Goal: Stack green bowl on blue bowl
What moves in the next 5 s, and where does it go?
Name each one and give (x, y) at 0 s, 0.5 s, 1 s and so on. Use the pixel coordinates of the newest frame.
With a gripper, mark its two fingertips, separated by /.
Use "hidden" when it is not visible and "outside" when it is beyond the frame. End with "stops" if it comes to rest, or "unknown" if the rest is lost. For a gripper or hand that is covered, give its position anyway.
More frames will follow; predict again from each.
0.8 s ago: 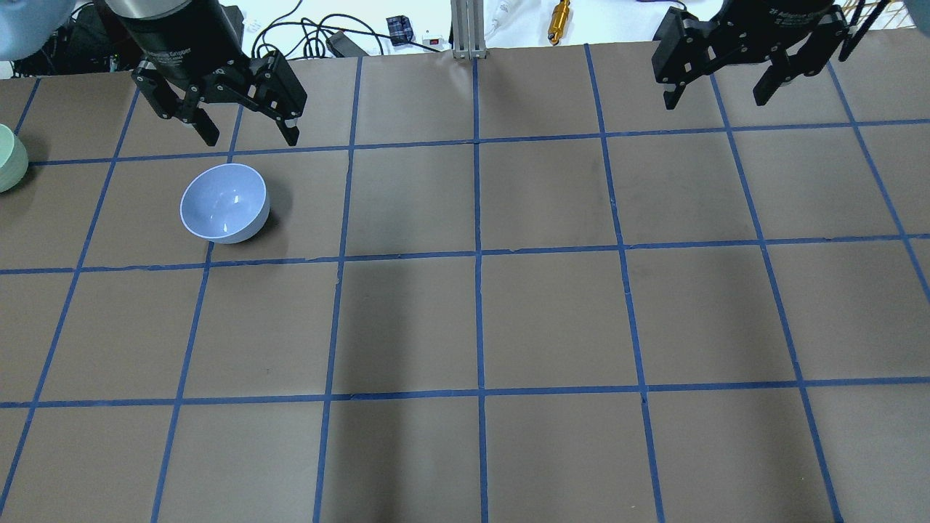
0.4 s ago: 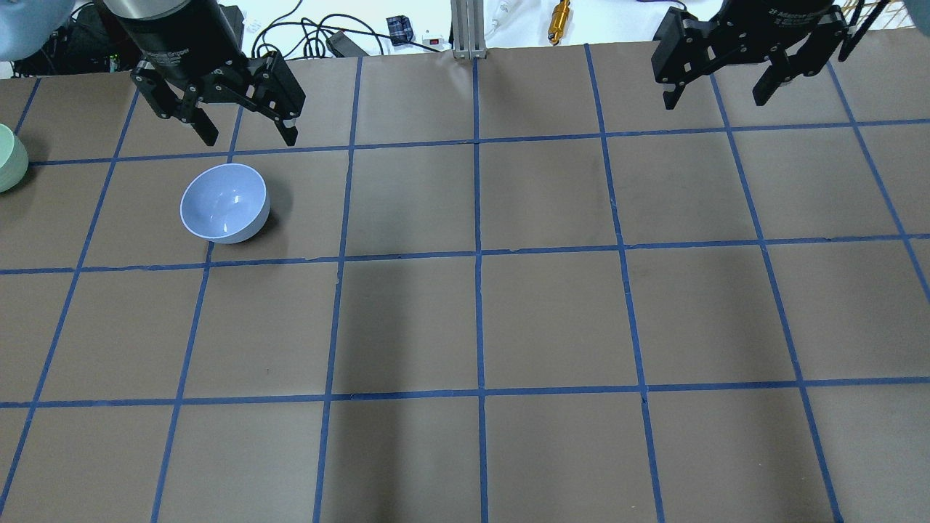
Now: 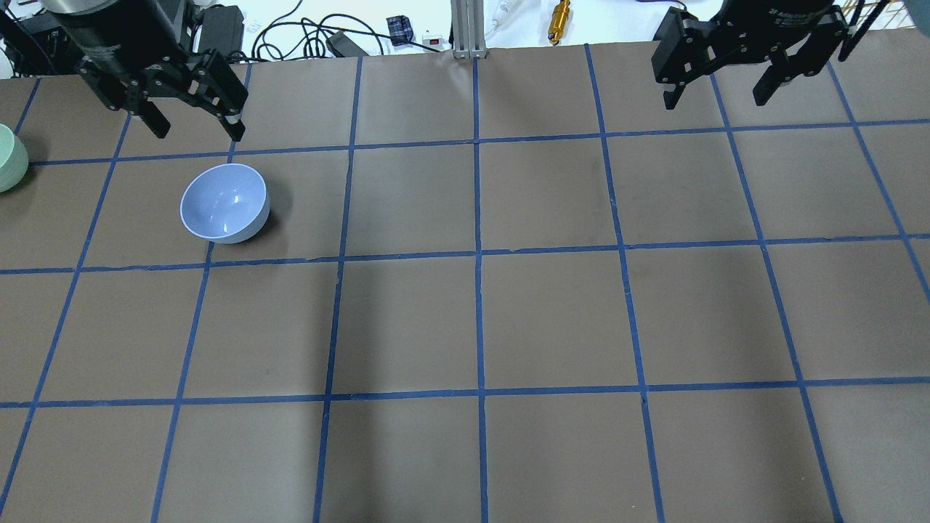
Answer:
green bowl: (3, 158) (3, 158) (3, 158) (3, 158) (3, 158) (3, 158) (2, 161) (0, 170) (0, 162) (0, 135) (15, 112)
robot's left gripper: (174, 134)/(243, 136) (49, 135)/(101, 152) outside outside outside outside outside outside outside outside outside

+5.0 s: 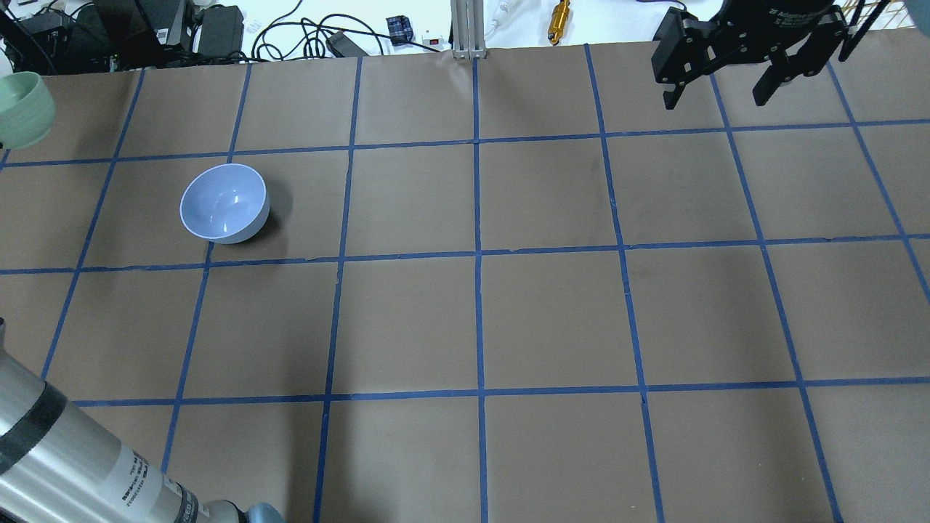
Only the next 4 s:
green bowl: (16, 110) (102, 128) (188, 146) (215, 179) (219, 192) (219, 196) stops
robot's left gripper: outside (113, 147)/(112, 150) (203, 187)/(203, 190) (212, 215)/(212, 217) (192, 180)/(195, 217) (138, 132)/(160, 179) (113, 156)/(169, 179) (181, 166)/(254, 164) (229, 174)/(304, 169)

